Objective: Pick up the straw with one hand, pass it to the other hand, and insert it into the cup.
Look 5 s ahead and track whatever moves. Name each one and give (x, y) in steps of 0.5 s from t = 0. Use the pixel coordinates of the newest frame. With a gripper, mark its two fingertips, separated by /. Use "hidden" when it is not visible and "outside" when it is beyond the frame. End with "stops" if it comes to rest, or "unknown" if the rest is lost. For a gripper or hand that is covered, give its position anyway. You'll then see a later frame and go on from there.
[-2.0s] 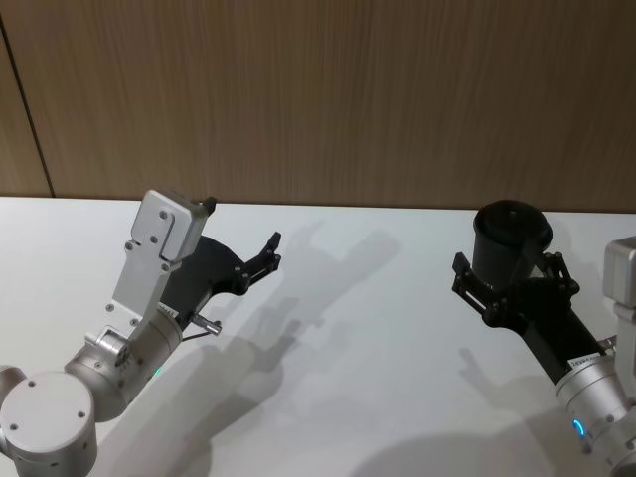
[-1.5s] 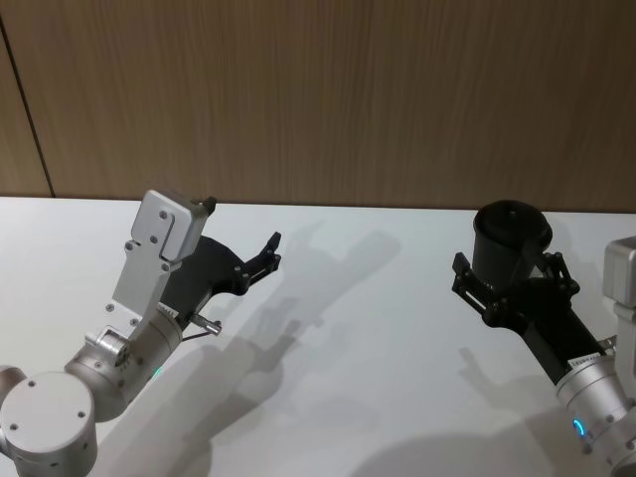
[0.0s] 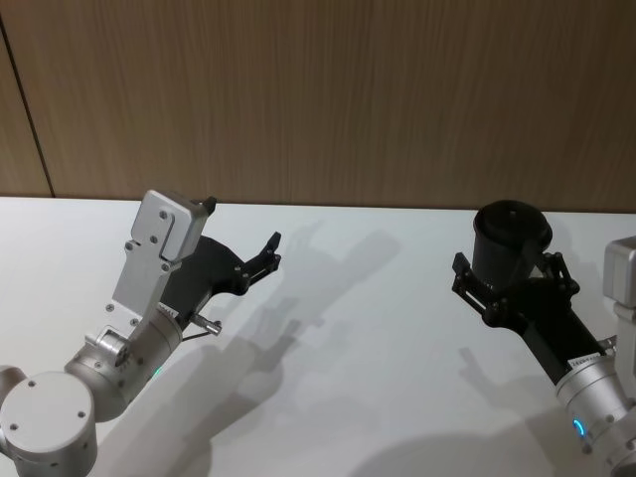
robot's left gripper: (214, 200)/(276, 236) (214, 200)/(276, 236) (214, 200)/(276, 236) (214, 200)/(276, 236) (210, 201)/(273, 234) (174, 200)/(241, 225) (124, 212)/(195, 229) (100, 231)/(172, 244) (101, 249)/(172, 258) (108, 265)/(177, 274) (112, 276)/(179, 285)

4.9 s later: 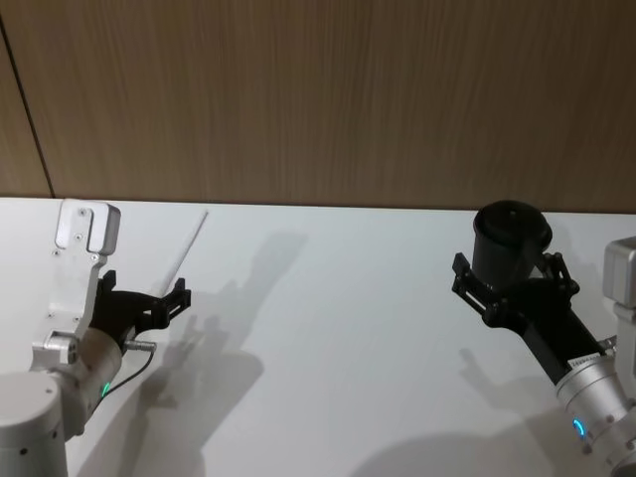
robot's left gripper: (112, 273)/(179, 282) (114, 286)/(179, 293) (117, 290)/(181, 296) (121, 288)/(184, 295) (122, 286)/(184, 293) (125, 288)/(187, 295) (126, 292)/(187, 298) (127, 294)/(183, 299) (135, 295)/(175, 299) (138, 296)/(172, 299) (142, 297)/(170, 300)

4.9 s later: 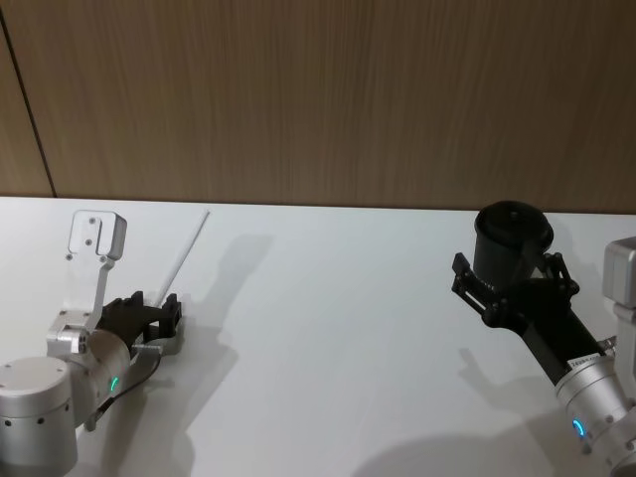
white straw: (179, 263) (179, 263) (179, 262) (180, 260) (181, 257) (190, 232) (210, 187) (238, 145) (271, 121) (302, 114) (326, 114)
robot's left gripper: (141, 297)/(171, 300) (144, 297)/(167, 300) (146, 298)/(164, 300) (154, 300)/(157, 300) (153, 300)/(155, 300) (160, 280)/(162, 280) (172, 239)/(174, 240) (189, 203)/(192, 204) (212, 183)/(214, 185) (240, 177)/(242, 178) (259, 177)/(260, 179)

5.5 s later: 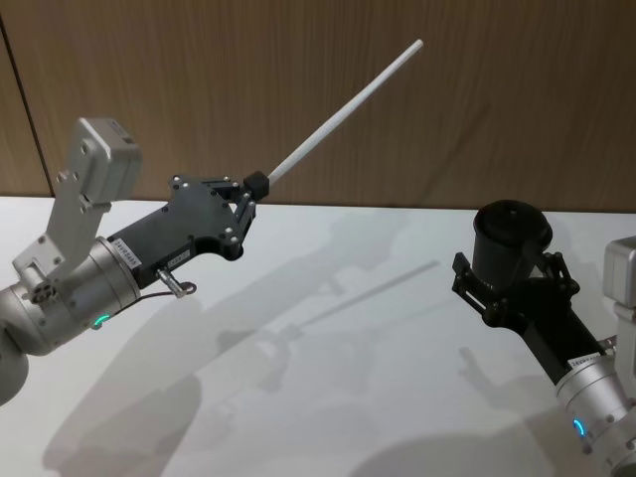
robot's right gripper: (459, 258)/(527, 242) (459, 258)/(527, 242) (450, 251)/(517, 235) (443, 224)/(505, 213) (443, 196)/(498, 192) (446, 161)/(493, 166) (433, 136)/(474, 149) (406, 128)/(444, 145) (385, 111)/(423, 131) (362, 96)/(402, 118) (340, 87)/(381, 111)

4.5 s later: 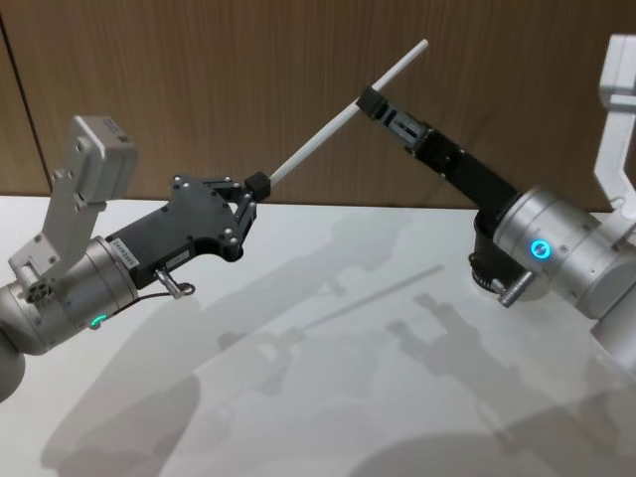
white straw: (342, 113) (342, 113) (342, 113) (342, 113) (342, 113) (343, 115) (347, 120) (350, 120) (352, 122) (360, 124) (380, 123)
robot's left gripper: (265, 179)/(266, 181) (265, 179)/(266, 181) (265, 179)/(266, 181) (265, 179)/(266, 181) (265, 179)/(266, 181) (265, 179)/(266, 181) (265, 179)/(266, 181) (265, 179)/(266, 181) (264, 176)/(270, 182) (257, 162)/(286, 192) (245, 151)/(296, 204)
robot's right gripper: (362, 96)/(402, 118) (340, 87)/(381, 111) (337, 81)/(379, 105) (336, 83)/(377, 106) (336, 82)/(375, 104) (346, 87)/(365, 98) (356, 93)/(361, 96) (359, 95)/(360, 96) (361, 94)/(362, 95) (365, 93)/(366, 94) (379, 94)/(381, 95)

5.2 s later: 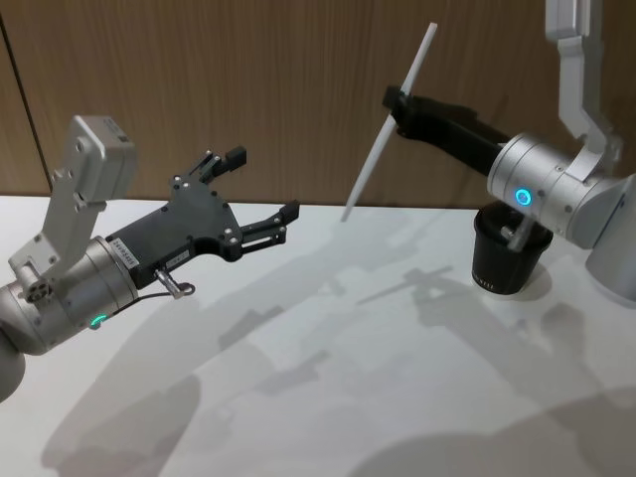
white straw: (390, 122) (434, 109) (471, 89) (493, 85) (508, 92) (522, 100) (528, 107) (528, 111) (527, 113) (527, 116) (528, 120)
robot's right gripper: (390, 93)/(392, 93) (432, 82)/(434, 81) (467, 63)/(469, 62) (489, 59)/(492, 58) (510, 66)/(512, 65) (522, 74)/(524, 73) (527, 80)/(529, 79) (529, 84)/(531, 84) (527, 87)/(530, 86) (526, 89)/(528, 89) (526, 94)/(529, 94)

